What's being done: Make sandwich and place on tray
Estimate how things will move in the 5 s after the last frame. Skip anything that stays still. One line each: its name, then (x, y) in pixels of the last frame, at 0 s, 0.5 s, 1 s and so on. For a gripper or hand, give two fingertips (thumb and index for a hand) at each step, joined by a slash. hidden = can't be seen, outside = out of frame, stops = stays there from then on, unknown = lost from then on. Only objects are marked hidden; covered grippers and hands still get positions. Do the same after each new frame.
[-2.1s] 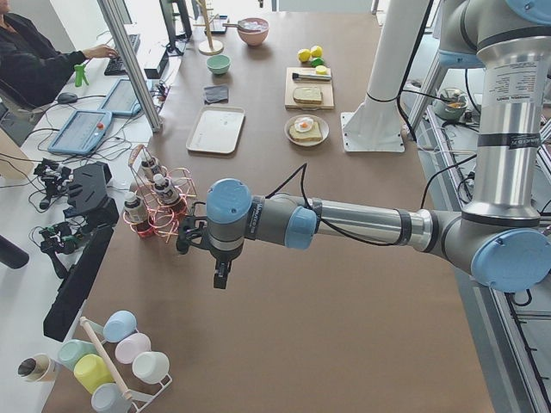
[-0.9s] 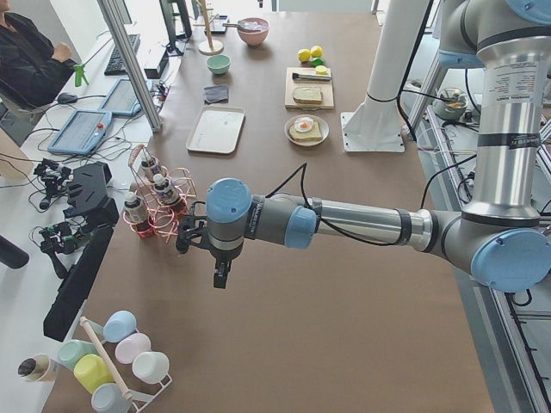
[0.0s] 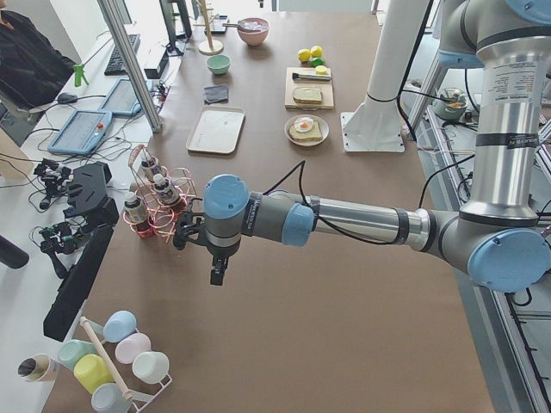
robot's left gripper: (218, 279)/(225, 248) (219, 279)/(226, 248) (218, 279)/(226, 248) (217, 277)/(225, 246) (217, 275)/(225, 244) (218, 275)/(226, 244) (217, 272)/(225, 241) (219, 246)/(226, 218) (231, 216)/(234, 191) (244, 190)/(244, 167) (260, 175)/(258, 153)
robot's right gripper: (260, 8)/(259, 2) (261, 8)/(259, 2) (262, 8)/(260, 2) (262, 8)/(260, 2) (262, 8)/(260, 2) (262, 8)/(261, 2) (264, 7)/(262, 1) (262, 8)/(261, 3) (262, 15)/(261, 10) (265, 33)/(264, 29) (278, 61)/(277, 57)

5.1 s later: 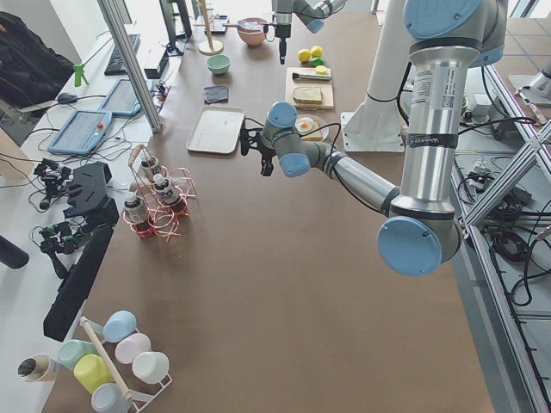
plain bread slice: (307, 95) (307, 95) (307, 95) (307, 95) (307, 95) (307, 95) (306, 100) (305, 106) (306, 112) (307, 118) (307, 123)
robot's right gripper: (282, 66)/(281, 62) (294, 81)/(293, 77) (303, 90)/(301, 85) (305, 92)/(303, 86) (303, 91)/(303, 90) (302, 90)/(302, 89) (301, 86)/(301, 86) (300, 98)/(300, 98) (303, 108)/(303, 107) (305, 116)/(304, 116) (304, 117)/(304, 117)

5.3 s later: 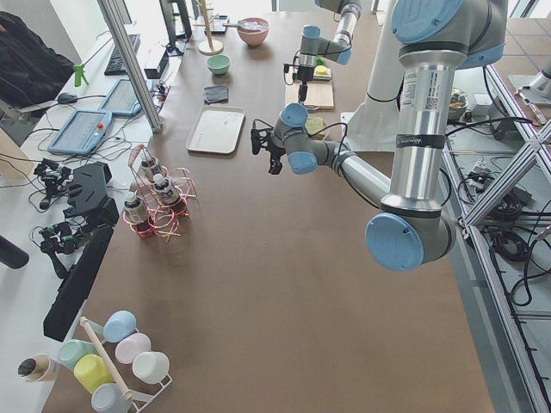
plain bread slice: (307, 126) (307, 126) (307, 127) (307, 127) (307, 127) (307, 127) (304, 124) (297, 115) (269, 116) (241, 117) (213, 119)
round white plate: (307, 130) (307, 130) (307, 130) (307, 130) (307, 130) (307, 130) (304, 127) (299, 119) (272, 120) (244, 121) (215, 122)
bread slice with fried egg: (305, 130) (305, 130) (305, 130) (305, 130) (305, 130) (305, 130) (303, 127) (297, 119) (270, 120) (242, 122) (214, 123)
robot's left gripper: (270, 173)/(267, 152) (284, 160)/(280, 141) (304, 154)/(301, 136) (307, 150)/(305, 137) (305, 149)/(304, 144) (306, 148)/(305, 144) (306, 143)/(306, 142) (297, 134)/(297, 134) (261, 130)/(261, 130) (235, 132)/(234, 132) (227, 138)/(226, 138)
robot's right gripper: (300, 112)/(299, 109) (283, 93)/(283, 91) (273, 83)/(274, 80) (272, 83)/(273, 81) (271, 85)/(273, 82) (271, 86)/(272, 83) (271, 86)/(272, 83) (269, 85)/(271, 82) (268, 83)/(270, 80) (266, 81)/(268, 78) (264, 80)/(266, 77)

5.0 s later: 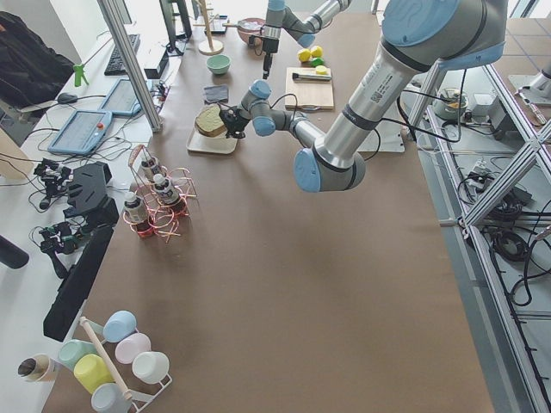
person's hand: outside outside outside outside outside outside outside outside outside (86, 44)/(96, 47) (98, 49)/(107, 48)
robot's left gripper: (227, 138)/(226, 138) (224, 144)/(224, 143) (219, 147)/(212, 136) (226, 146)/(216, 129) (233, 154)/(226, 136) (222, 174)/(220, 155) (214, 221)/(218, 196) (222, 258)/(226, 229) (240, 281)/(243, 251) (250, 289)/(252, 258) (250, 290)/(252, 259)
robot's right gripper: (264, 80)/(266, 77) (262, 80)/(264, 77) (260, 79)/(262, 76) (255, 71)/(257, 68) (247, 52)/(248, 47) (245, 29)/(244, 21) (247, 16)/(245, 9) (252, 15)/(251, 9) (256, 16)/(255, 10) (260, 12)/(259, 6) (267, 7)/(266, 1)

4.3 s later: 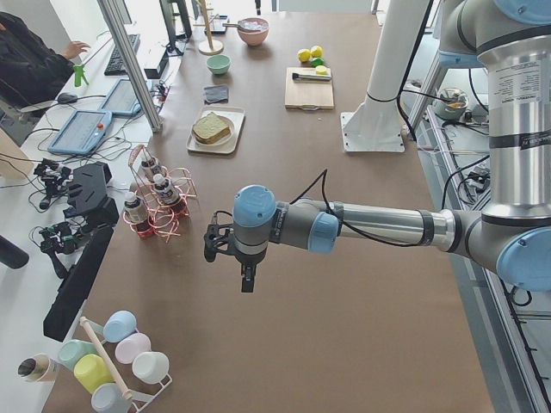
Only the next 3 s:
person's hand: (81, 42)/(90, 46) (93, 47)/(101, 48) (104, 51)/(112, 49) stops
robot's right gripper: (258, 15)/(256, 9) (265, 8)/(264, 3) stops

